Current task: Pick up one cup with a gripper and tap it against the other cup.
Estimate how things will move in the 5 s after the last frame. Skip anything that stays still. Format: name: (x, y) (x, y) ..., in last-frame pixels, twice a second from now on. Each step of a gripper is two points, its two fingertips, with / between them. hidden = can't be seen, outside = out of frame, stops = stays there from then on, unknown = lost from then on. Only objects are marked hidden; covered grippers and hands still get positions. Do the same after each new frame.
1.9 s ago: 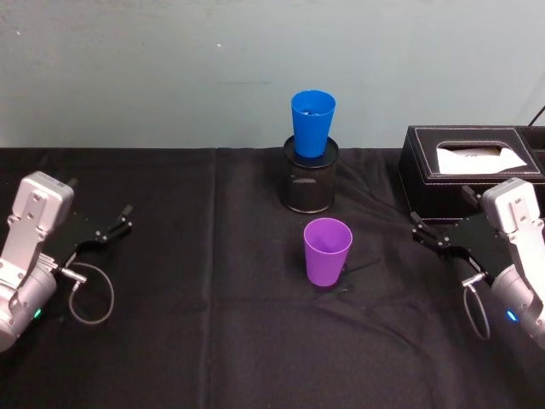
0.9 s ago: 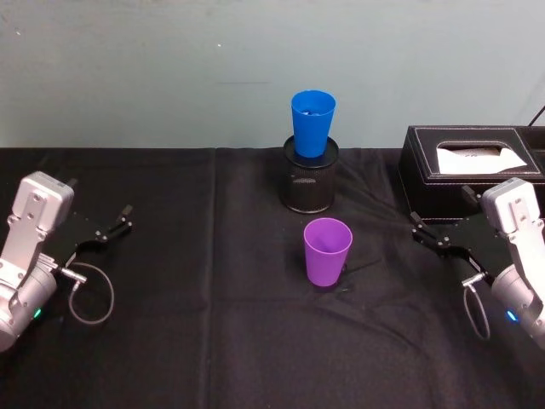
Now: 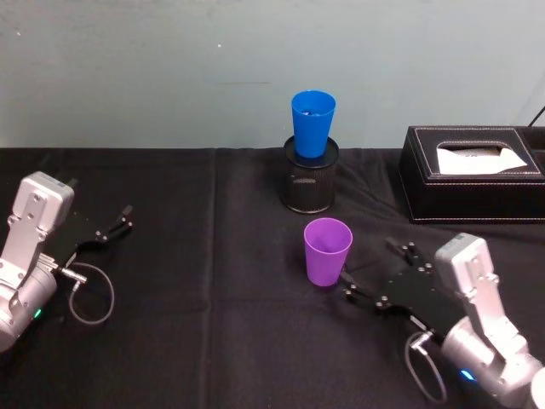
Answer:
purple plastic cup: (327, 251) (327, 251) (327, 250) (332, 225) (340, 195) stops
robot's right gripper: (345, 277)/(388, 243) (310, 260)/(352, 233) (299, 250)/(337, 227) (308, 224)/(339, 205) (314, 191)/(346, 172) stops

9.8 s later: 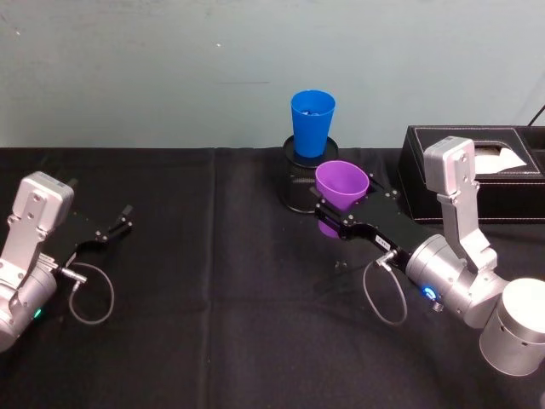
purple plastic cup: (340, 197) (339, 194) (324, 171) (318, 157) (321, 152) stops
robot's right gripper: (313, 193)/(346, 174) (313, 191)/(345, 172) (299, 167)/(330, 150) (294, 151)/(325, 138) (297, 145)/(328, 132) stops

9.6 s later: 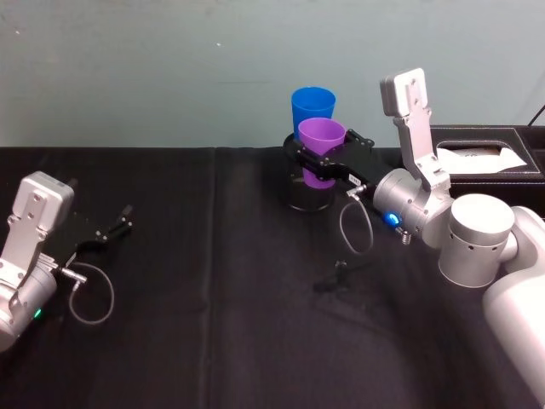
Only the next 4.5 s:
purple plastic cup: (321, 152) (321, 152) (321, 152) (321, 152) (321, 152) (321, 152) (323, 192) (325, 232) (327, 252) (328, 255)
robot's right gripper: (297, 145)/(328, 132) (297, 145)/(328, 131) (297, 145)/(328, 132) (297, 145)/(328, 132) (297, 145)/(328, 132) (297, 145)/(328, 132) (299, 170)/(331, 153) (301, 239)/(335, 220) (297, 244)/(344, 220) (376, 178)/(431, 162)

